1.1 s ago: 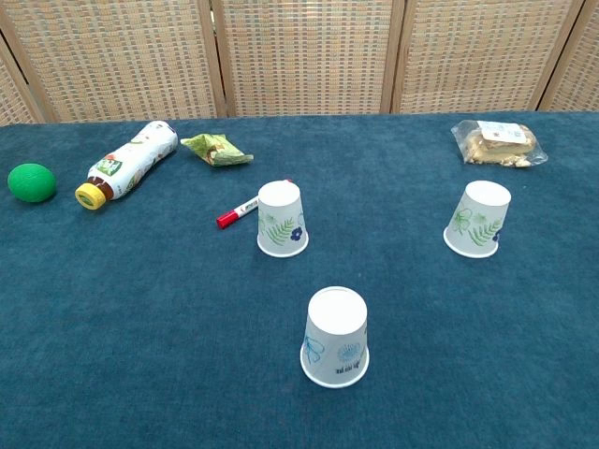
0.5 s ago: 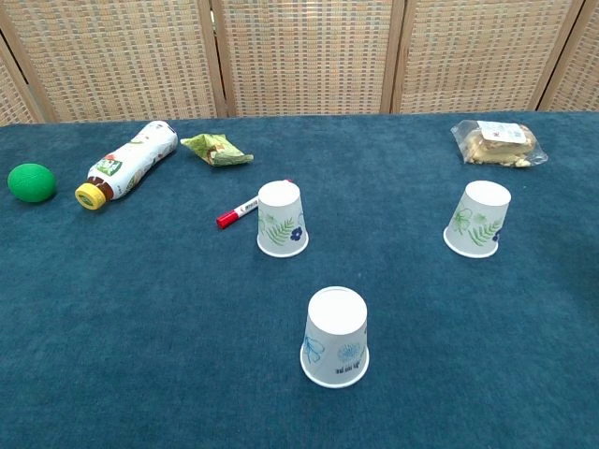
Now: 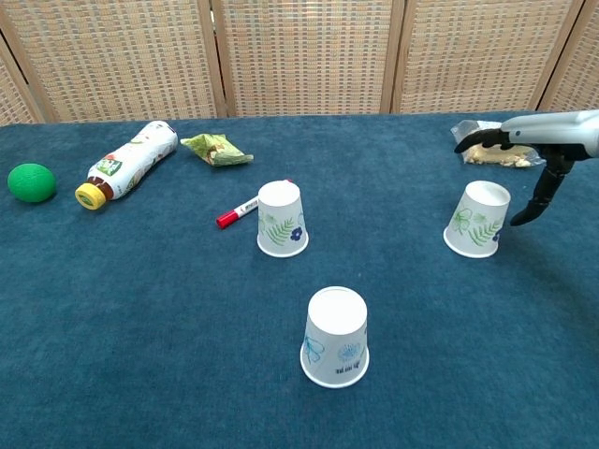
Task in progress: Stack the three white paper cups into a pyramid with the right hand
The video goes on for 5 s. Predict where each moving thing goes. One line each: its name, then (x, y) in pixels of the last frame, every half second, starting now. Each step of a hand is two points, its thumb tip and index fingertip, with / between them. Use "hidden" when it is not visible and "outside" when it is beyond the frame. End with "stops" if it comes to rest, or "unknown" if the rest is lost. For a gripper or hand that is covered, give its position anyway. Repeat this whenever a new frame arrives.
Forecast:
white paper cup with green fern print: (478, 219) (459, 209) (388, 188) (349, 213) (341, 216) stops
white paper cup with blue flower print: (335, 338) (335, 338) (335, 338) (335, 338) (335, 338) (335, 338) (335, 338) (339, 338) (333, 302) (304, 207) (293, 149)
right robot hand: (513, 223)/(456, 151) (474, 218)/(446, 175) (397, 197)/(375, 160) (355, 223)/(332, 185) (348, 224)/(301, 152) (394, 242)/(311, 159) (424, 331)/(301, 247) (388, 363)/(288, 297) (354, 326)/(304, 291) (311, 225)/(280, 194) (293, 163)/(269, 136)

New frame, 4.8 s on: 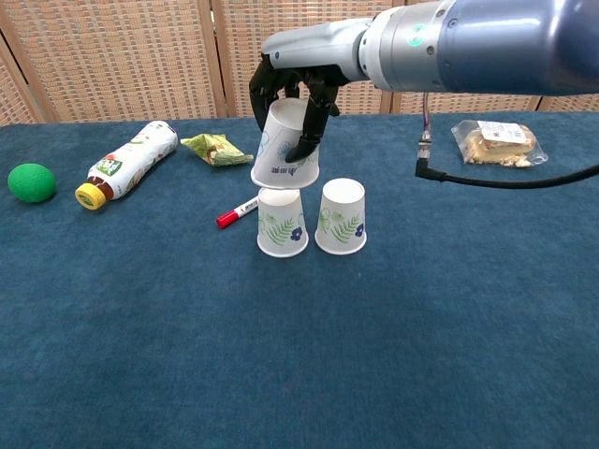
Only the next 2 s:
white paper cup with blue flower print: (287, 145) (302, 154) (312, 163) stops
right robot hand: (288, 159)/(264, 131) (300, 168)/(276, 144) (313, 182)/(269, 134) (329, 162)/(264, 87) outside

